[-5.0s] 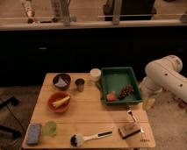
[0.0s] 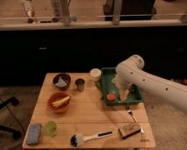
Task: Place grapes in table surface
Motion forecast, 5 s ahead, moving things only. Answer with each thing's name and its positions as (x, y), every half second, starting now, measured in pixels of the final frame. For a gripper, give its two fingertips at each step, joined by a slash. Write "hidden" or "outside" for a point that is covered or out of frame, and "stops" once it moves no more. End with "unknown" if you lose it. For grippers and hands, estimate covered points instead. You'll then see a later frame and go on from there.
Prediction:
robot's right gripper: (123, 100)/(113, 83) (122, 100)/(112, 83) (121, 97)/(112, 81) (121, 96)/(112, 80) (128, 95)/(120, 79) (130, 95)/(123, 79) (130, 95)/(123, 79) (129, 97)/(123, 82) (129, 98)/(123, 83) stops

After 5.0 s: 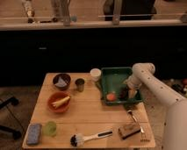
bunch of dark red grapes: (126, 92) (124, 92) (123, 92) (122, 92) (121, 92) (120, 92) (119, 92) (117, 92) (116, 92) (115, 91) (114, 91)
robot's right gripper: (129, 99)/(123, 84) (129, 99)/(123, 85) (127, 97)/(124, 89) (126, 95)/(125, 92) (127, 91)/(126, 90) (128, 89)/(127, 88) (128, 87)/(128, 85) (128, 86)/(127, 85) (125, 86)/(124, 84) (121, 86)/(120, 85) (117, 88)/(116, 87)

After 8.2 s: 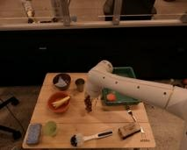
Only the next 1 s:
bunch of dark red grapes: (88, 104) (86, 103) (84, 103)
robot's right gripper: (89, 99)/(88, 98) (88, 99)/(85, 97) (85, 98)/(84, 97)

